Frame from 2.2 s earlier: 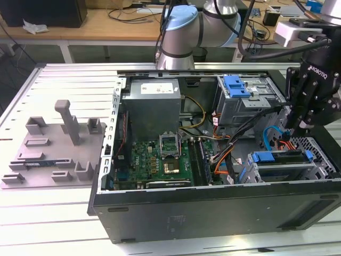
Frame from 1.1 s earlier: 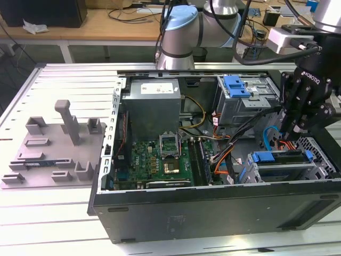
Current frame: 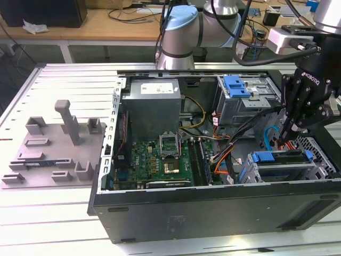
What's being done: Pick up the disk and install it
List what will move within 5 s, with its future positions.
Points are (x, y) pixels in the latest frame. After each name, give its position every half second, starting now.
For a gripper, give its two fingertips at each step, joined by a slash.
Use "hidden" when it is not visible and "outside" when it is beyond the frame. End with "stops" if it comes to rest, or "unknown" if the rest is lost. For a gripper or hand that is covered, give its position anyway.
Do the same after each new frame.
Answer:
gripper: (286, 134)/(287, 137) (284, 133)/(286, 135) (286, 136)/(288, 138) (287, 138)/(289, 140) (289, 139)/(290, 141) (289, 138)/(290, 141) (289, 139)/(291, 141) (289, 139)/(291, 141) stops

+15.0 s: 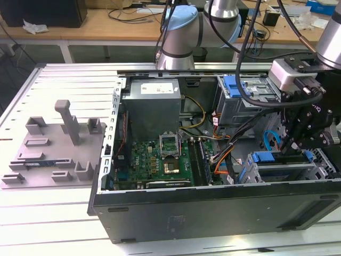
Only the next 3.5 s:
gripper: (285, 148)/(287, 151) (285, 149)/(286, 151) (285, 149)/(286, 151) (283, 145)/(288, 153) (284, 143)/(290, 152) (288, 138)/(294, 147) (287, 135)/(293, 143) (284, 134)/(288, 140)

